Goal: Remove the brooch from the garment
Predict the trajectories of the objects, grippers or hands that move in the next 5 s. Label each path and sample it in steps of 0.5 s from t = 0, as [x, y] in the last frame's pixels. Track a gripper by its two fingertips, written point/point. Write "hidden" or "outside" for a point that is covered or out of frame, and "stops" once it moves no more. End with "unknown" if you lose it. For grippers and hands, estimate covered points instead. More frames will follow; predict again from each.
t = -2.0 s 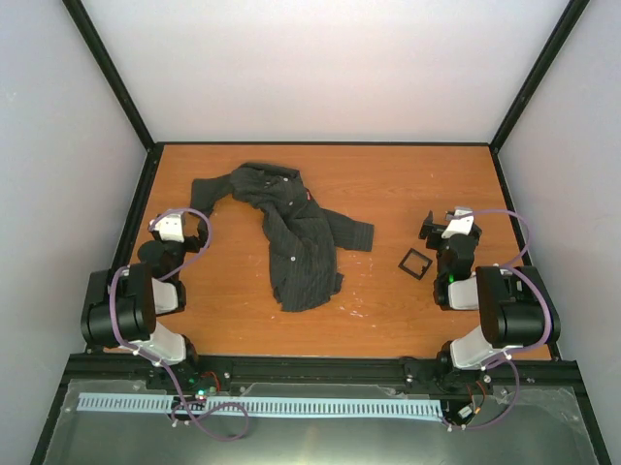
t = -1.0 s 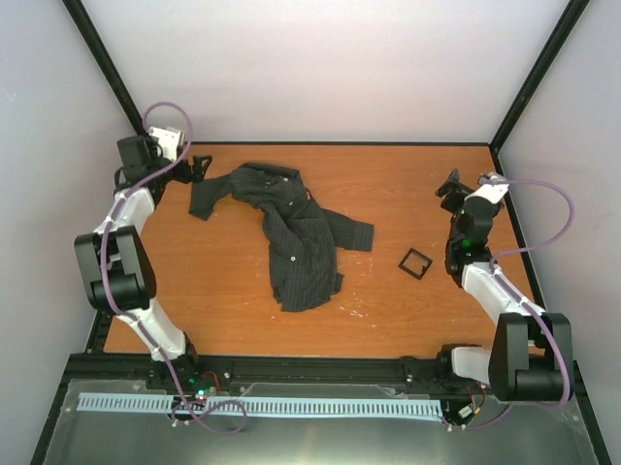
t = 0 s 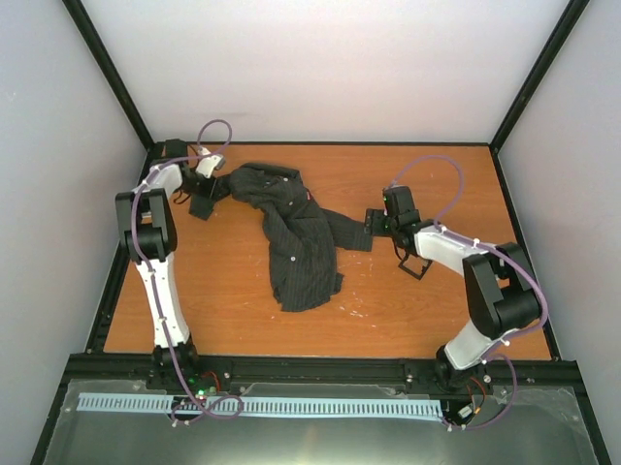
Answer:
dark pinstriped shirt: [294, 230] [294, 229] [290, 220] [284, 203] [278, 186] [272, 187] [269, 197] [280, 205] [280, 204] [290, 208] [319, 205]
round yellow brooch: hidden hidden hidden hidden [233, 173] [224, 172] [211, 171] hidden hidden hidden hidden
black square display box: [415, 264] [415, 264] [417, 261] [422, 254] [427, 248] [428, 246] [428, 246] hidden hidden [428, 246] [428, 246]
robot's left gripper: [218, 188]/[230, 192] [221, 185]/[221, 185] [215, 168]/[216, 168] [192, 117]/[193, 117] [132, 57]/[133, 57] [111, 22]/[112, 23] [204, 31]/[205, 31] [259, 64]/[259, 64] [269, 73]/[269, 73] [261, 70]/[282, 88] [232, 165]/[252, 186]
robot's right gripper: [367, 218]/[395, 219] [355, 225]/[378, 225] [361, 227]/[361, 227] [414, 179]/[414, 179] [458, 151]/[458, 151] [488, 128]/[496, 134] [329, 159]/[363, 148] [251, 171]/[276, 145] [240, 153]/[263, 138] [266, 143]/[266, 143] [327, 124]/[327, 123]

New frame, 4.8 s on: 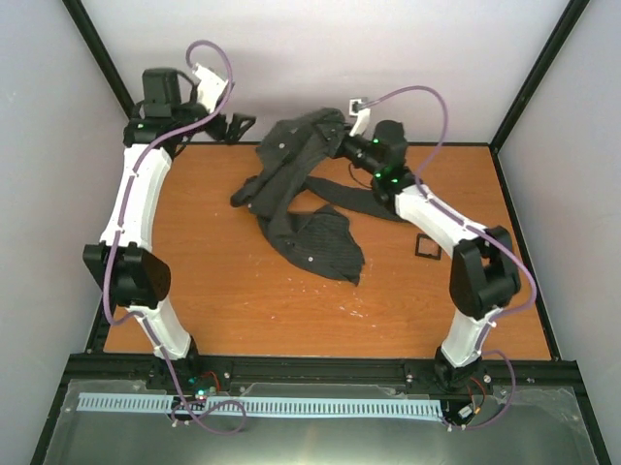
dark pinstriped shirt: [307, 201] [337, 212] [338, 212] [338, 212] [339, 211] [307, 178] [293, 176] [301, 202] [296, 226] [293, 229] [291, 230]
robot's left gripper: [229, 99]/[256, 121] [241, 176]/[258, 198] [264, 180]/[275, 203] [277, 188]/[283, 210] [279, 198]/[279, 198] [202, 98]/[202, 98] [168, 46]/[169, 46] [233, 111]/[233, 112] [251, 171]/[251, 171] [255, 166]/[255, 166] [253, 160]/[253, 160]
robot's right gripper: [312, 123]/[312, 123] [330, 138]/[330, 138] [330, 137]/[330, 137] [332, 138]/[332, 138] [339, 135]/[339, 135] [356, 117]/[356, 117] [375, 107]/[375, 107] [383, 118]/[389, 122] [377, 177]/[405, 188] [328, 183]/[359, 180] [312, 213]/[320, 210]

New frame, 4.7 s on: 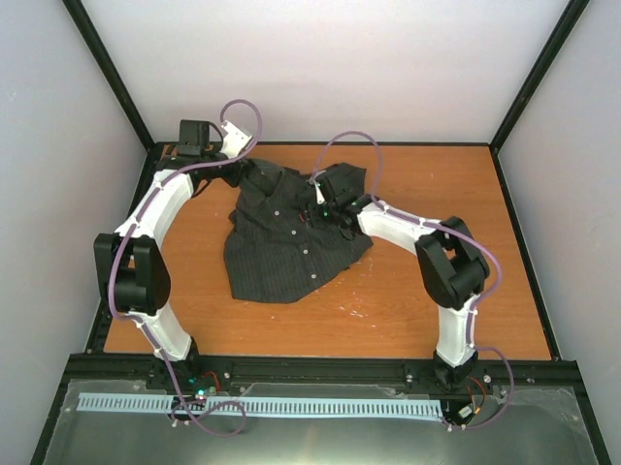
round yellow brooch: hidden hidden hidden hidden [318, 199] [318, 200] [317, 201] [317, 201] [316, 203] [311, 215] [311, 215]
robot's left gripper: [253, 164]/[253, 164] [252, 152]/[253, 152] [275, 145]/[276, 145] [283, 147]/[284, 147] [275, 142]/[276, 142] [275, 146]/[276, 146] [276, 150]/[276, 150] [275, 147]/[275, 147] [273, 147]/[275, 150] [267, 147]/[279, 164] [255, 230]/[263, 253]
robot's right gripper: [303, 213]/[325, 205] [342, 205]/[345, 205] [333, 198]/[358, 194] [311, 216]/[332, 208] [359, 196]/[382, 196] [335, 204]/[354, 191] [318, 208]/[325, 192] [315, 211]/[317, 206] [314, 208]/[314, 208] [318, 207]/[322, 197] [324, 217]/[332, 201]

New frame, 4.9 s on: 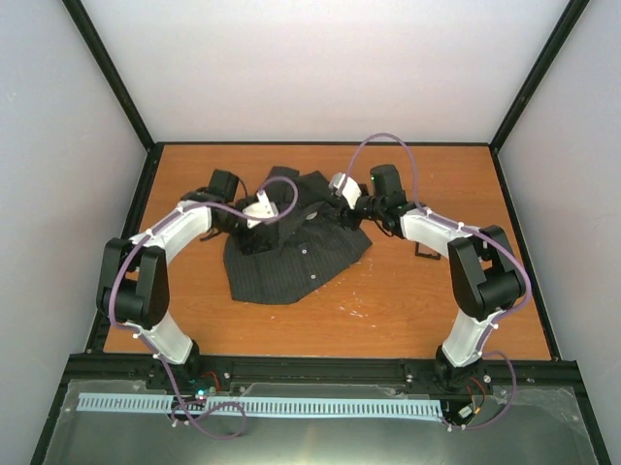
dark pinstriped shirt: [290, 239] [290, 239] [290, 238] [285, 227] [281, 201] [294, 223] [299, 238] [297, 239] stops
round yellow brooch: [311, 215] [311, 215] [311, 214] [310, 195] [313, 165] [316, 194] [310, 211] [294, 204] [277, 198] [272, 199] [267, 200]
robot's left gripper: [259, 224]/[268, 247] [245, 237]/[249, 258] [252, 238]/[254, 253] [248, 167]/[248, 167] [222, 98]/[222, 98] [217, 115]/[217, 115] [245, 163]/[260, 190] [265, 211]/[269, 241] [267, 207]/[274, 230] [261, 193]/[272, 216] [262, 191]/[272, 210]
robot's right gripper: [323, 214]/[331, 198] [318, 219]/[322, 197] [312, 215]/[313, 205] [313, 199]/[313, 199] [319, 153]/[319, 153] [323, 164]/[323, 164] [322, 233]/[322, 233] [304, 199]/[304, 199] [282, 187]/[282, 187] [275, 188]/[275, 188] [270, 191]/[270, 191]

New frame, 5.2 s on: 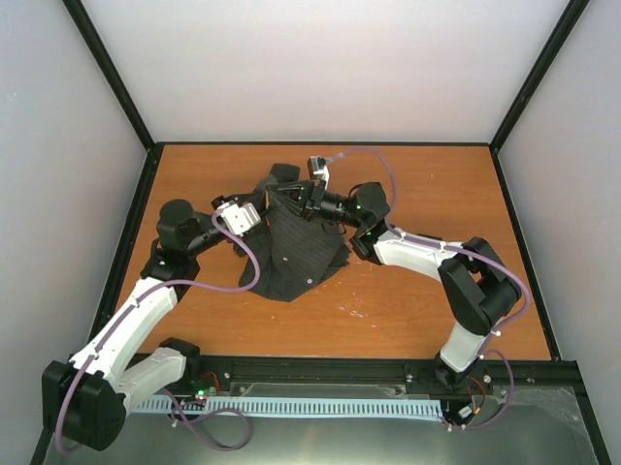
round yellow brooch: [267, 200] [265, 197] [264, 196] [270, 198] [279, 203] [281, 206] [279, 207] [279, 210] [292, 214] [302, 218] [303, 217]
robot's left gripper: [263, 192]/[271, 208] [264, 198]/[268, 204] [262, 199]/[263, 201] [267, 193]/[268, 194] [275, 219]/[275, 220] [278, 207]/[278, 208] [275, 215]/[276, 215] [275, 214]/[275, 215] [278, 219]/[282, 235] [261, 214]/[273, 239] [268, 203]/[268, 204]
robot's right gripper: [271, 190]/[270, 190] [271, 191]/[271, 191] [272, 191]/[272, 191] [288, 183]/[290, 187] [304, 198]/[309, 186] [287, 214]/[289, 198] [284, 224]/[285, 210] [286, 228]/[293, 212] [294, 221]/[294, 221] [307, 227]/[308, 227] [318, 232]/[322, 229]

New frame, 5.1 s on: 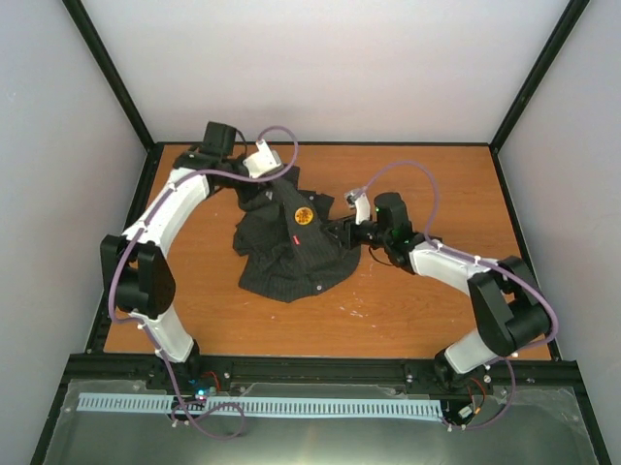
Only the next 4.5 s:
round yellow brooch: [304, 216] [299, 224] [295, 232] [293, 221] [288, 216] [284, 216] [282, 215] [282, 213] stops
robot's left gripper: [270, 184]/[270, 185] [263, 197]/[264, 198] [261, 198]/[261, 199] [255, 192]/[260, 226] [276, 209]/[274, 225] [278, 209]/[277, 215] [278, 218]/[278, 218] [277, 211]/[276, 222] [277, 216]/[277, 217] [277, 207]/[276, 219]
robot's right gripper: [321, 228]/[332, 223] [300, 225]/[313, 214] [296, 229]/[300, 225] [297, 217]/[297, 217] [290, 215]/[290, 216] [285, 213]/[285, 214] [284, 211]/[284, 212] [283, 211]/[283, 211] [282, 209]/[282, 209] [280, 206]/[280, 206]

